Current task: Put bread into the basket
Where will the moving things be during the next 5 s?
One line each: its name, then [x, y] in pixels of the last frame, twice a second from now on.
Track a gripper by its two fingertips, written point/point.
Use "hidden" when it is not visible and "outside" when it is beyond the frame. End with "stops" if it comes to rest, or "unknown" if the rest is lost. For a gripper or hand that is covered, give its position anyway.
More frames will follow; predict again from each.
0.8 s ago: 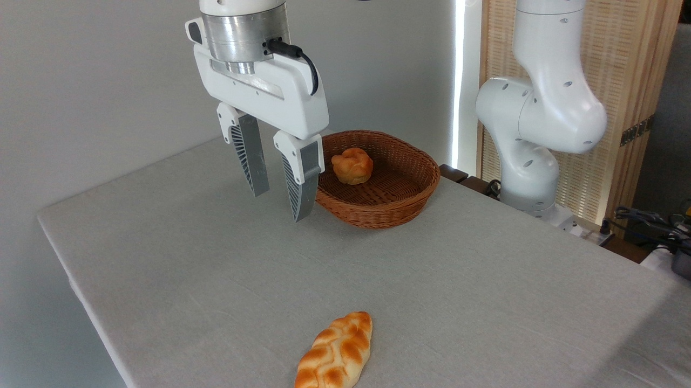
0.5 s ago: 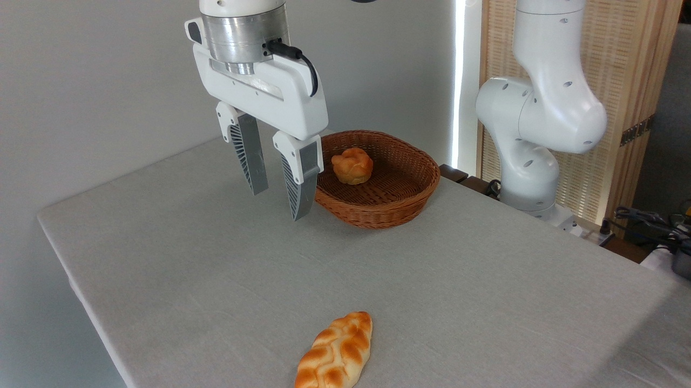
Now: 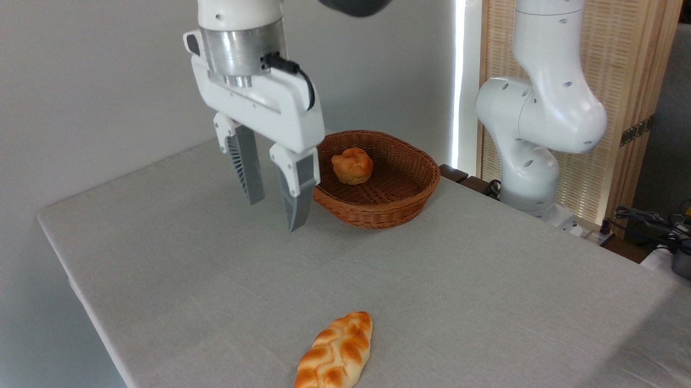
long braided bread loaf: [333, 360] [333, 360] [333, 360] [333, 360] [332, 362] [312, 334] [297, 275] [319, 153] [344, 161] [368, 169] [375, 192]
white gripper with gray fingers: [257, 203]/[297, 228] [279, 265]/[324, 291] [300, 328]/[351, 354] [311, 347]/[361, 372] [319, 348]/[352, 369] [302, 319]/[329, 337] [288, 260]/[313, 275] [312, 140]/[332, 154] [338, 151]/[354, 164] [365, 163]/[375, 175] [361, 157]/[379, 181]

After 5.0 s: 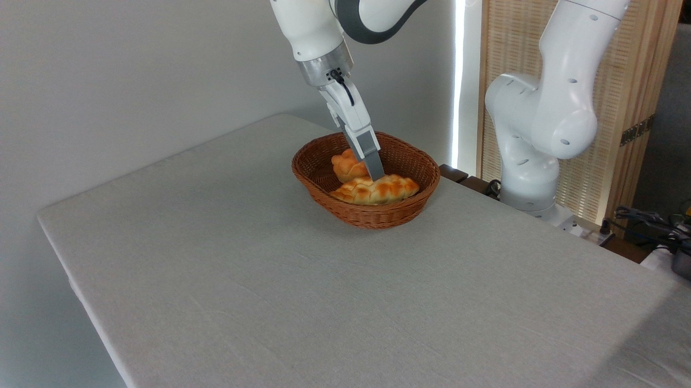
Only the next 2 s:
white gripper with gray fingers: [361, 157]/[379, 181] [314, 147]/[339, 169] [286, 171]/[319, 197] [258, 196]/[298, 224] [245, 184]/[281, 211]

